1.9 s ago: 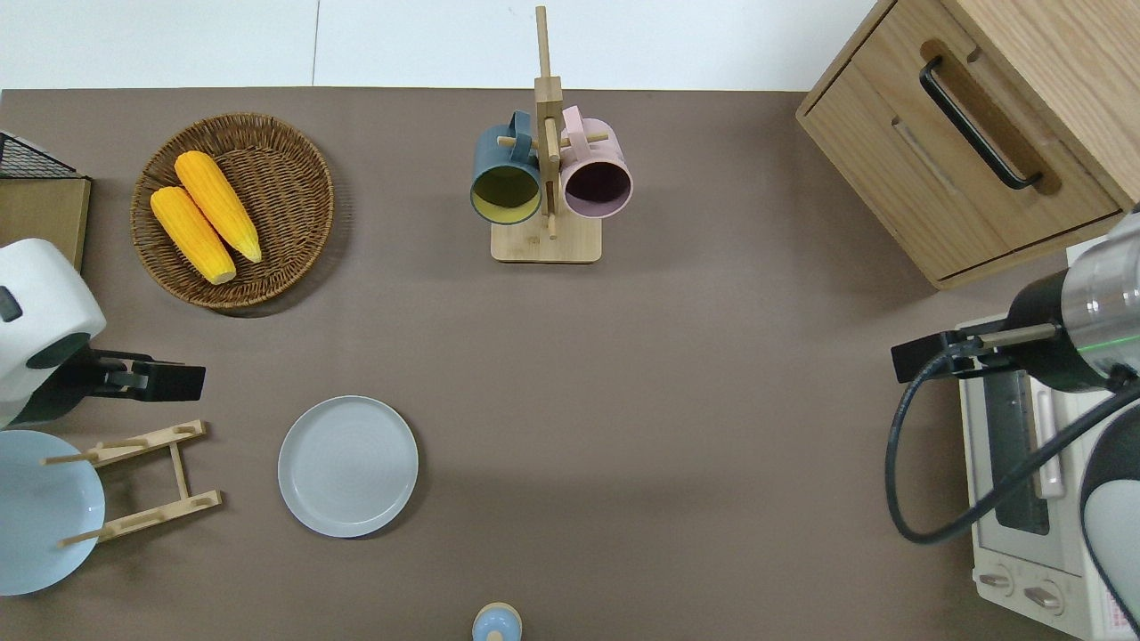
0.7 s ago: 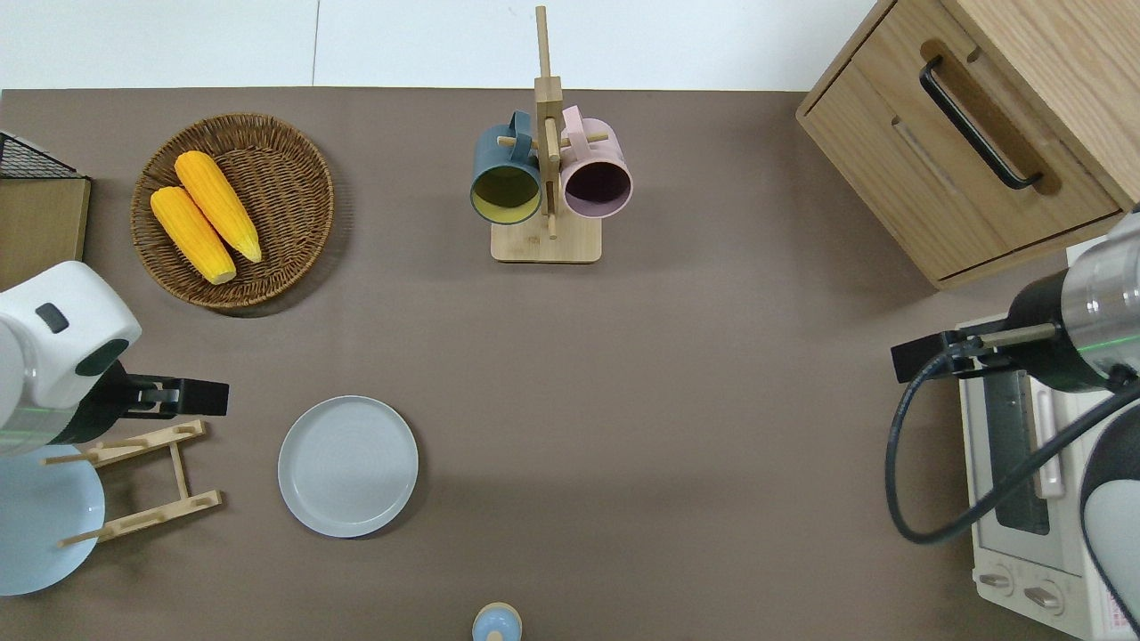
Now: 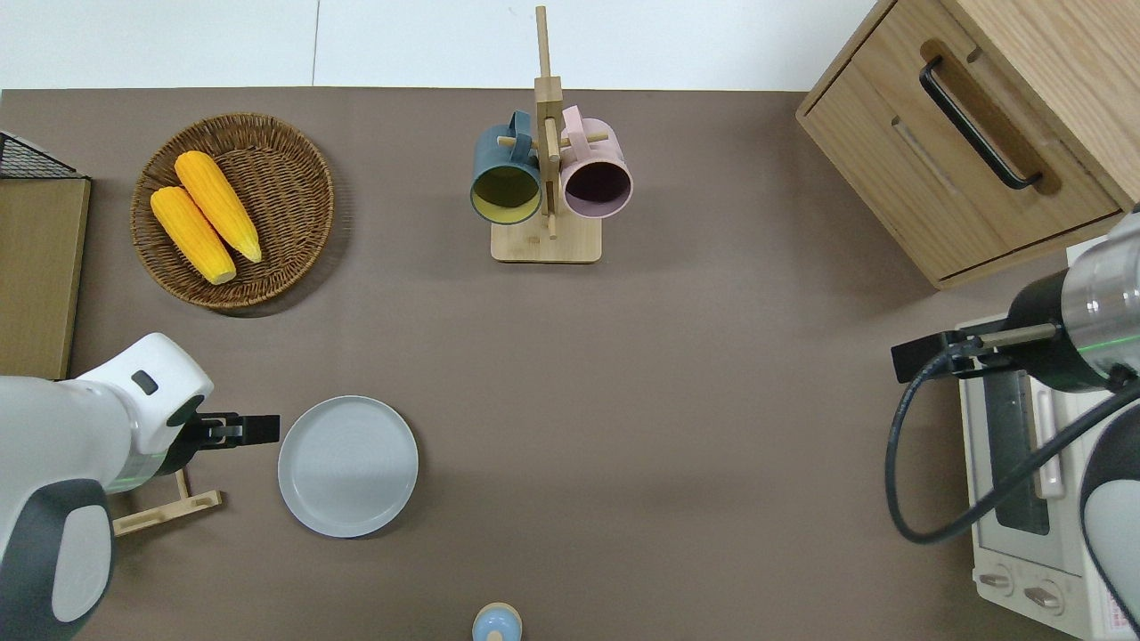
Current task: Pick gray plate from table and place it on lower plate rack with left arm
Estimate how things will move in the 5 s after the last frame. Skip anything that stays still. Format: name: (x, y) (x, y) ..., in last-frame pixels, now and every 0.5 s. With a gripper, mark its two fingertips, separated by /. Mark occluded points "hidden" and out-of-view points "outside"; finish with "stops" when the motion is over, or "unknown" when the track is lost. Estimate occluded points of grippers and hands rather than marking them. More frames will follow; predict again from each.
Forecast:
gray plate: (347, 467) (347, 467) (347, 467) (348, 463) (353, 449) (345, 450) (309, 455) (249, 460) (157, 470) (49, 482) (0, 485)
left gripper: (278, 427)/(278, 431) (306, 447)/(306, 454) (324, 446)/(322, 458) (323, 445)/(322, 456) (319, 446)/(319, 454) (302, 451)/(302, 457) (256, 450)/(256, 456) (185, 453)/(186, 460) (82, 461)/(84, 468) (5, 468)/(9, 474) outside

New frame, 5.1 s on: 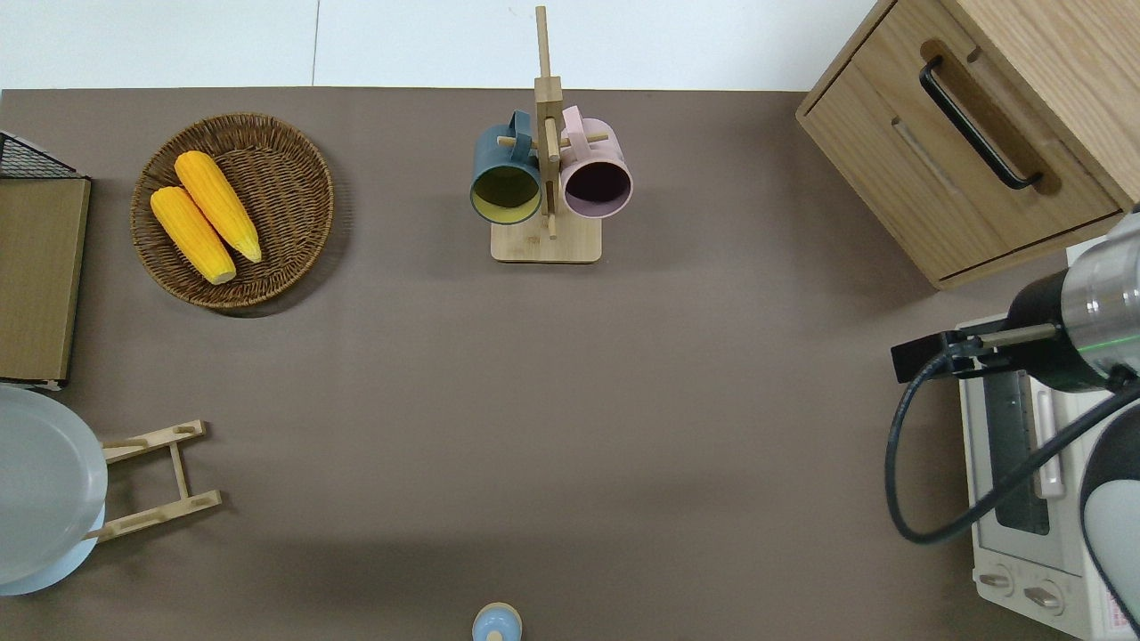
gray plate: (0, 484) (39, 479) hidden hidden hidden hidden (121, 484) stops
left gripper: outside outside (25, 465)/(32, 468) (47, 463)/(54, 467) (62, 463)/(69, 467) (72, 463)/(77, 467) (80, 463)/(85, 467) (88, 463)/(90, 468) (101, 455)/(81, 462) (141, 418)/(91, 433) (207, 377)/(117, 411)

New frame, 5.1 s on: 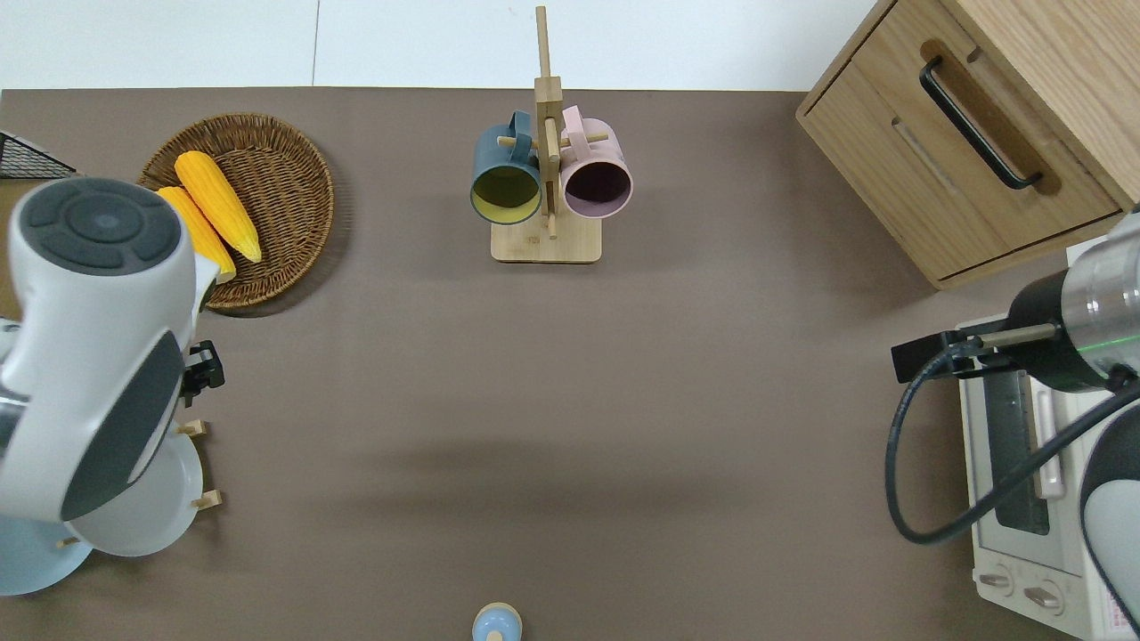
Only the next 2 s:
left gripper: (217, 372)/(121, 410) (265, 367)/(141, 418) (233, 374)/(118, 415) (220, 382)/(106, 414) (212, 386)/(100, 413)

